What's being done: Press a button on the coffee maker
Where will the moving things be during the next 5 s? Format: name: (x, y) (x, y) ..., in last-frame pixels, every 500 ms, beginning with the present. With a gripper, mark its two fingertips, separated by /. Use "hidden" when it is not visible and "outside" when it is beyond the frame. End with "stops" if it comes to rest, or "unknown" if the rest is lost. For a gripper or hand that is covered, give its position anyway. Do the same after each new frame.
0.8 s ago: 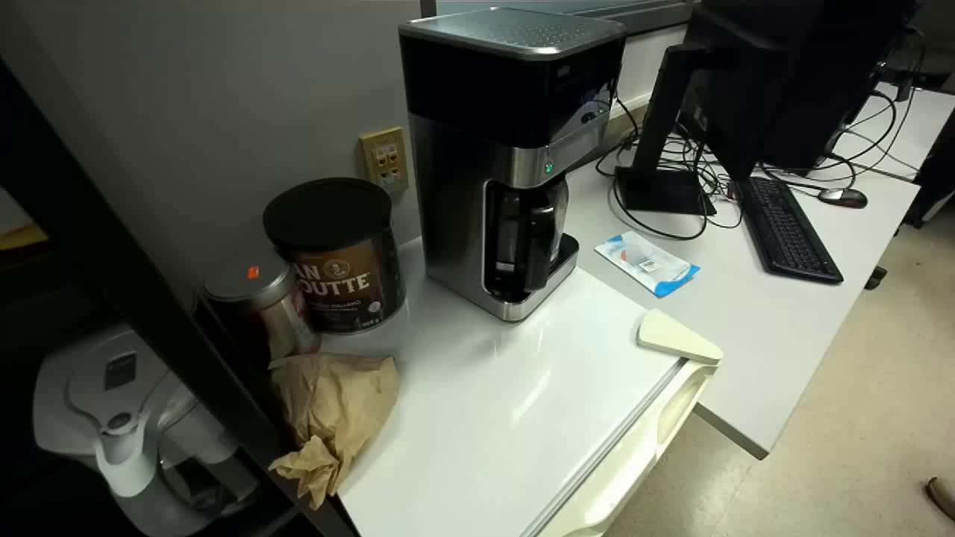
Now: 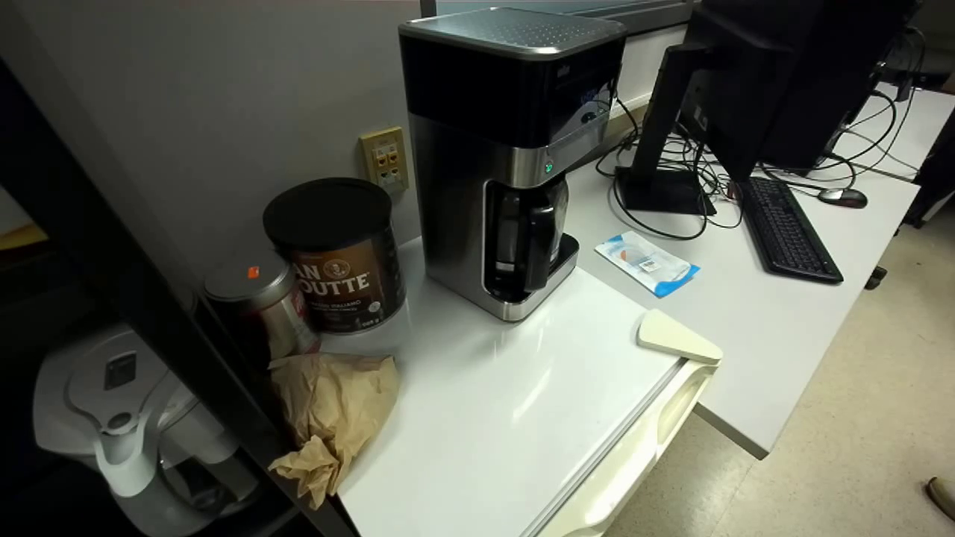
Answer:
gripper: outside outside outside (882, 89)/(881, 99) (750, 101)/(750, 101) (666, 114)/(666, 114) (622, 116)/(621, 117) (608, 124)/(607, 124) (604, 133)/(604, 133) (618, 141)/(617, 142) (677, 170)/(677, 171)

